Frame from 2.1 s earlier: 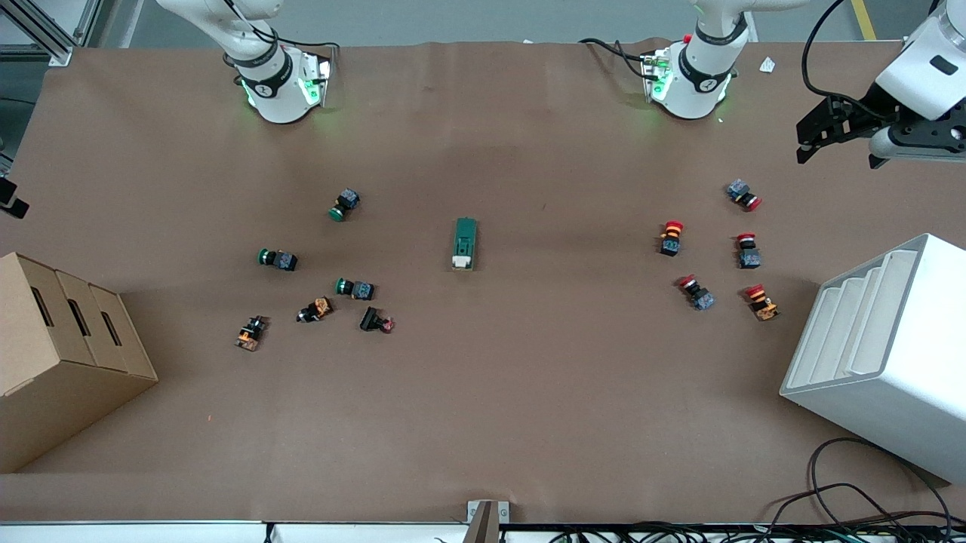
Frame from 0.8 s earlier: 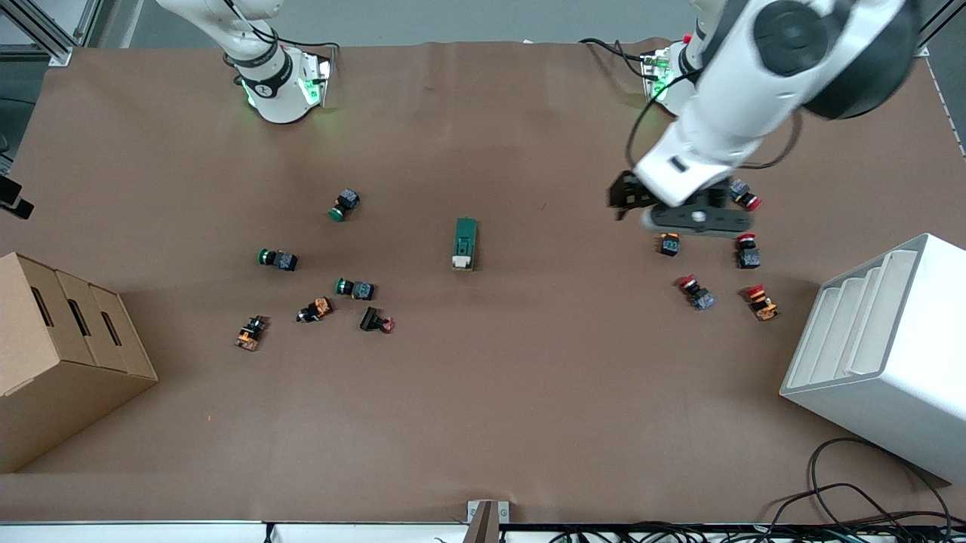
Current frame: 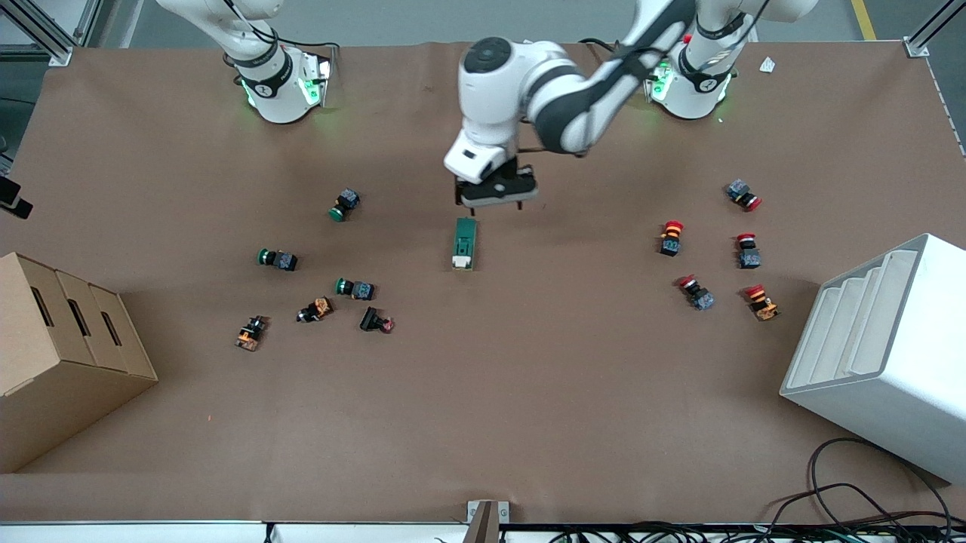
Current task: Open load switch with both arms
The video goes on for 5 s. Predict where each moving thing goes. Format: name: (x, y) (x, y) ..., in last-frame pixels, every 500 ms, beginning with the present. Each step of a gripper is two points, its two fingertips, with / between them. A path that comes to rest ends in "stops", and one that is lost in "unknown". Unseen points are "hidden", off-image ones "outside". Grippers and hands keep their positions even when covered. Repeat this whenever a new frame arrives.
robot's left gripper: (473, 213)/(516, 207) (449, 208)/(486, 201) (453, 216)/(489, 212) (447, 220)/(483, 220) stops
robot's right gripper: outside/(27, 213) outside/(35, 219) outside/(56, 232) (50, 246)/(110, 248) (161, 262)/(212, 275) (296, 273)/(338, 290) (421, 266)/(449, 296) (431, 263)/(445, 301) (441, 246)/(455, 282) (445, 227)/(461, 262) (445, 209)/(463, 244)

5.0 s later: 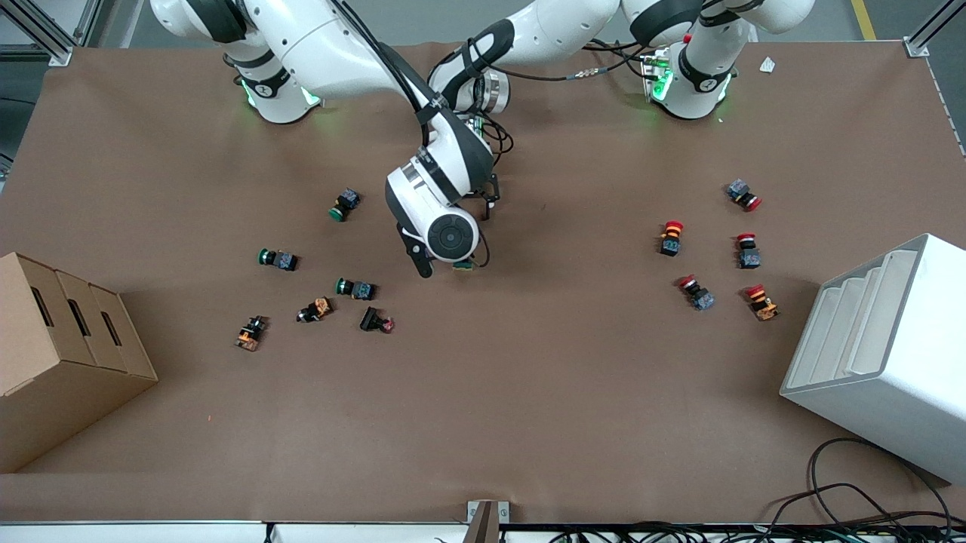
robot's left gripper: (450, 221)/(486, 220) (450, 221)/(486, 220) (450, 222)/(486, 221) (450, 224)/(486, 222) (452, 226)/(488, 222) (443, 210)/(482, 200) (448, 213)/(489, 199) (457, 224)/(499, 208) (458, 224)/(500, 209) (465, 230)/(509, 214) (511, 252)/(562, 235)
robot's right gripper: (445, 208)/(463, 243) (444, 194)/(463, 229) (446, 192)/(464, 226) (440, 206)/(459, 240) (361, 265)/(397, 292) (361, 265)/(397, 292) (327, 281)/(368, 301) (322, 284)/(364, 303) (226, 308)/(275, 317) (91, 321)/(142, 320) (93, 321)/(146, 318)

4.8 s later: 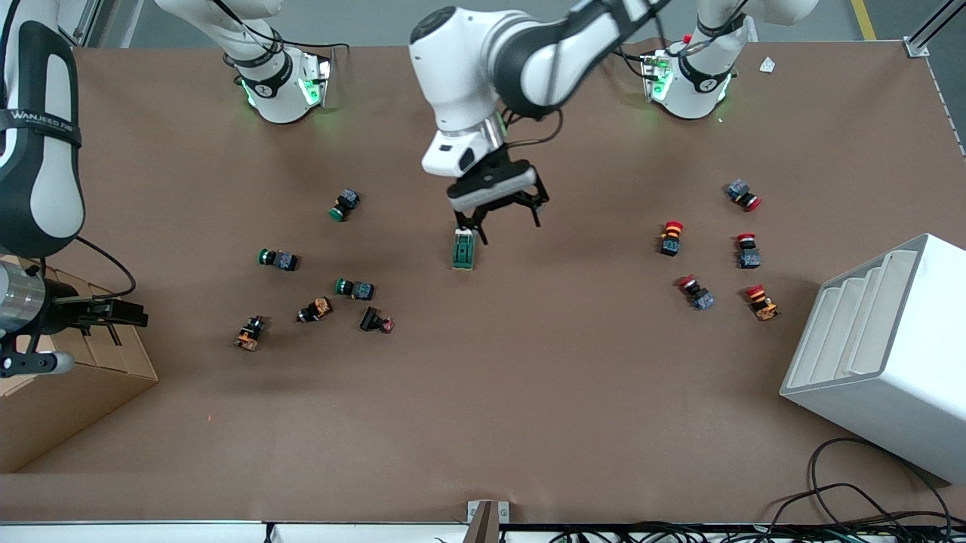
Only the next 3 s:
robot's left gripper: (486, 242)/(534, 225) (571, 265)/(629, 250) (690, 270)/(755, 258) (788, 226)/(857, 224) (797, 186)/(863, 187) stops
robot's right gripper: (89, 324)/(142, 321) (79, 300)/(133, 297) (50, 261)/(109, 260) (44, 230)/(104, 230) (42, 193)/(103, 193) (33, 161)/(95, 160) (33, 162)/(95, 162)

